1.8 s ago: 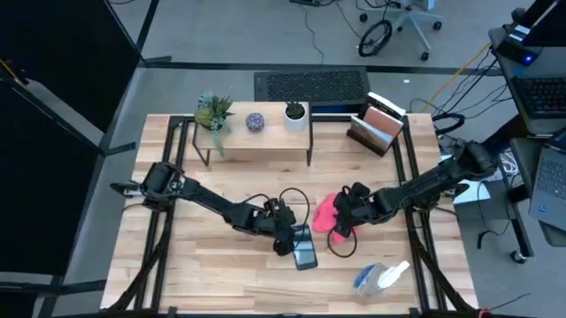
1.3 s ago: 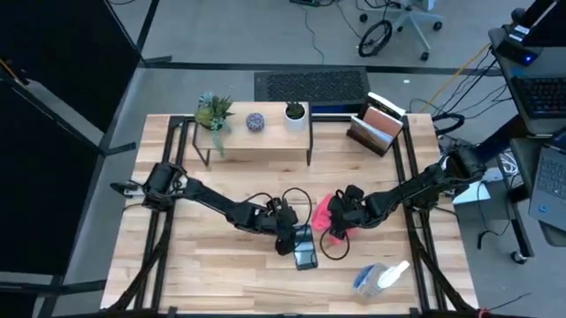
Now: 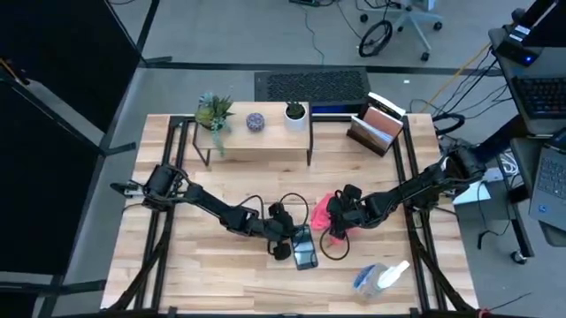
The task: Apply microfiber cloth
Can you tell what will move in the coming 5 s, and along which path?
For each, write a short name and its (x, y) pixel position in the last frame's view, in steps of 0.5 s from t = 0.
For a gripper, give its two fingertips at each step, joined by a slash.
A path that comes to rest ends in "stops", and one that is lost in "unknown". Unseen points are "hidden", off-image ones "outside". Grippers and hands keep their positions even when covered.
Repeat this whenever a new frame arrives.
pink microfiber cloth: (332, 218) (317, 228) (307, 236) (307, 251) (307, 261) (302, 254) (311, 264) (310, 243) (315, 265) (305, 262) (311, 260)
right gripper: (328, 220)/(330, 215) (317, 228)/(318, 223) (307, 236)/(307, 232) (305, 249)/(304, 245) (306, 255)/(305, 251) (301, 248)/(299, 244) (310, 256)/(308, 251) (312, 238)/(310, 234) (314, 258)/(311, 253) (305, 257)/(303, 252) (311, 255)/(309, 250)

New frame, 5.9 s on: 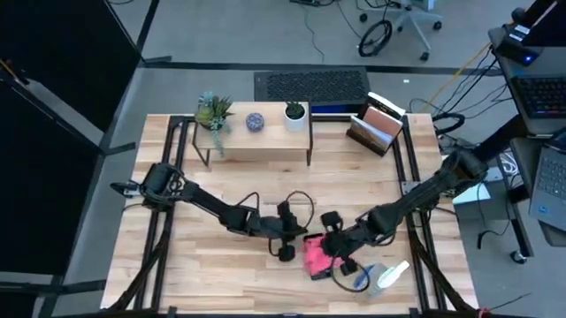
black smartphone: (317, 256) (316, 248) (313, 240) (311, 241) (310, 241) (309, 242) (309, 243) (309, 244) (307, 252) (309, 264) (310, 268)
pink microfiber cloth: (322, 255) (327, 255) (329, 255) (311, 257) (310, 257) (309, 255) (310, 247) (315, 240) (314, 249) (315, 274) (321, 269)
left gripper: (307, 232)/(307, 229) (312, 235)/(312, 231) (315, 236)/(315, 231) (314, 236)/(314, 231) (314, 236)/(314, 231) (313, 237)/(313, 232) (313, 237)/(313, 232) (313, 237)/(313, 232) (309, 243)/(310, 238) (305, 245)/(307, 241) (303, 246)/(306, 241)
right gripper: (323, 251)/(321, 246) (327, 250)/(325, 246) (330, 250)/(328, 246) (312, 252)/(310, 247) (313, 251)/(311, 247) (312, 250)/(311, 246) (311, 244)/(311, 239) (315, 237)/(315, 232) (313, 249)/(312, 244) (317, 270)/(314, 266) (324, 264)/(321, 260)

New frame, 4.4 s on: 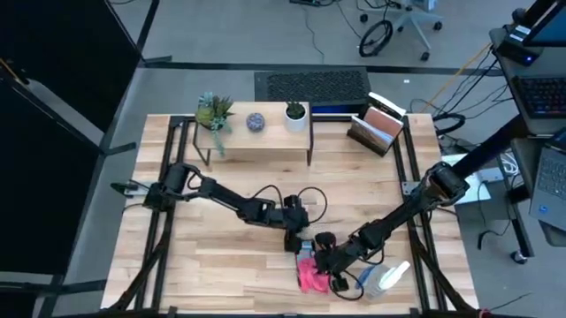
black smartphone: (309, 263) (310, 267) (306, 260) (301, 251) (300, 246) (301, 243) (304, 239) stops
pink microfiber cloth: (314, 275) (320, 270) (319, 269) (318, 265) (320, 257) (319, 270) (317, 245) (304, 235) (307, 246) (328, 242) (348, 221)
left gripper: (305, 245)/(307, 241) (304, 246)/(306, 241) (302, 246)/(305, 241) (300, 244)/(304, 239) (299, 237)/(301, 232) stops
right gripper: (316, 271)/(313, 267) (322, 265)/(320, 261) (320, 263)/(317, 259) (317, 258)/(314, 254) (320, 250)/(318, 246) (318, 263)/(316, 258) (314, 241)/(313, 236) (301, 233)/(302, 229) (305, 242)/(306, 238) (325, 239)/(327, 234) (340, 223)/(344, 216)

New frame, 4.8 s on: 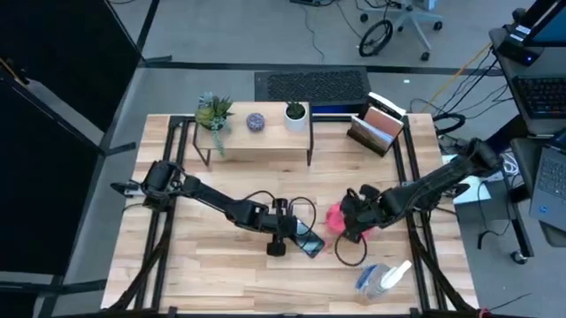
pink microfiber cloth: (348, 221) (349, 222) (349, 225) (346, 225) (342, 225) (341, 225) (341, 224) (341, 223) (341, 224) (338, 229) (337, 227)
left gripper: (300, 233)/(301, 229) (298, 241)/(300, 236) (299, 243)/(300, 238) (298, 245)/(301, 240) (302, 247)/(305, 242) (303, 249)/(306, 244) (304, 248)/(306, 243) (307, 244)/(309, 238) (307, 244)/(309, 238) (307, 244)/(309, 238) (296, 241)/(298, 236)
right gripper: (341, 221)/(344, 216) (334, 227)/(338, 215) (309, 233)/(308, 219) (302, 237)/(299, 224) (302, 237)/(299, 225) (303, 238)/(299, 226) (306, 234)/(301, 225) (311, 224)/(303, 219) (310, 226)/(303, 222) (308, 233)/(302, 228) (296, 229)/(294, 223)

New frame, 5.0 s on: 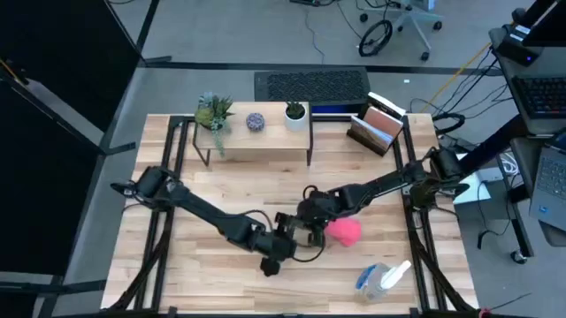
black smartphone: (298, 231) (273, 228) (274, 229) (274, 229) (275, 229) (275, 231) (276, 231) (276, 232) (276, 233) (278, 234) (282, 235)
left gripper: (296, 241)/(298, 236) (273, 234)/(273, 229) (273, 234)/(273, 229) (273, 234)/(273, 229) (275, 232)/(275, 227) (278, 232)/(278, 227) (279, 236)/(278, 225) (279, 240)/(277, 222) (279, 243)/(275, 222) (284, 241)/(281, 225) (287, 240)/(283, 228)
right gripper: (296, 229)/(294, 223) (273, 224)/(272, 219) (272, 229)/(272, 222) (272, 235)/(272, 217) (302, 230)/(302, 211) (289, 236)/(290, 216) (284, 234)/(284, 220) (279, 233)/(279, 224) (278, 231)/(278, 226) (279, 232)/(279, 228) (281, 235)/(281, 230)

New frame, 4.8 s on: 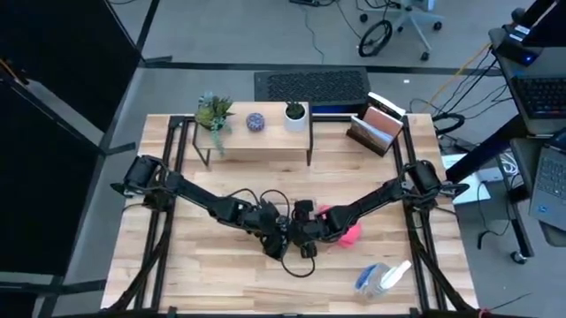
black smartphone: (280, 235) (284, 236) (286, 235) (286, 231) (285, 227) (281, 223) (281, 227) stops
clear spray bottle: (380, 279) (380, 279) (380, 279) (380, 279) (380, 279) (380, 279) (380, 279) (380, 279) (380, 279) (361, 270) (329, 266)
left gripper: (287, 240)/(282, 227) (288, 238)/(283, 228) (288, 234)/(285, 227) (288, 230)/(285, 225) (286, 227)/(284, 222) (285, 223)/(282, 218) (284, 228)/(281, 223) stops
right gripper: (280, 234)/(280, 230) (283, 237)/(282, 232) (283, 238)/(282, 230) (285, 241)/(282, 227) (291, 242)/(288, 220) (321, 233)/(319, 212) (379, 250)/(379, 232) (410, 271)/(409, 245) (395, 285)/(398, 261) (367, 279)/(370, 266) (333, 275)/(336, 264)

